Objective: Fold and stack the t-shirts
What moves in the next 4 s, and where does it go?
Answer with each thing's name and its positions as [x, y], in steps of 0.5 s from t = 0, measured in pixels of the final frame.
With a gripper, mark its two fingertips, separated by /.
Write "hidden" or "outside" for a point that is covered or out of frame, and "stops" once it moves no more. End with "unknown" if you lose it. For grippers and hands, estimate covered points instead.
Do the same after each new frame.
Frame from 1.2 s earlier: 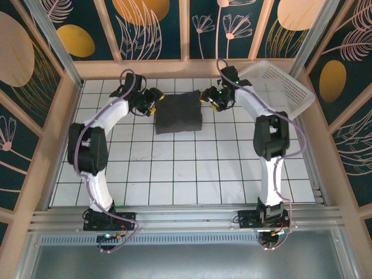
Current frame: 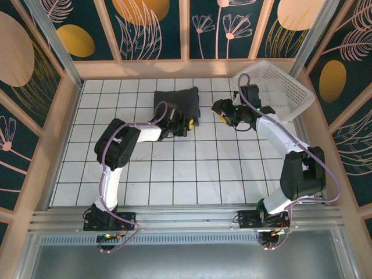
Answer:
folded dark gray t-shirt: [177, 109] [120, 96] [102, 99] stops
robot's left gripper: [191, 124]/[191, 124] [137, 107]/[137, 106] [116, 113]/[117, 112] [114, 120]/[117, 113] [98, 119]/[106, 101] [77, 143]/[96, 130] [91, 137]/[110, 129] [94, 132]/[114, 127] [94, 131]/[114, 125]
robot's right gripper: [213, 109]/[219, 116] [212, 103]/[219, 109] [209, 102]/[215, 108] [204, 91]/[210, 97] [210, 84]/[221, 95] [255, 122]/[274, 131] [251, 125]/[271, 130] [255, 127]/[275, 132] [255, 125]/[275, 130]

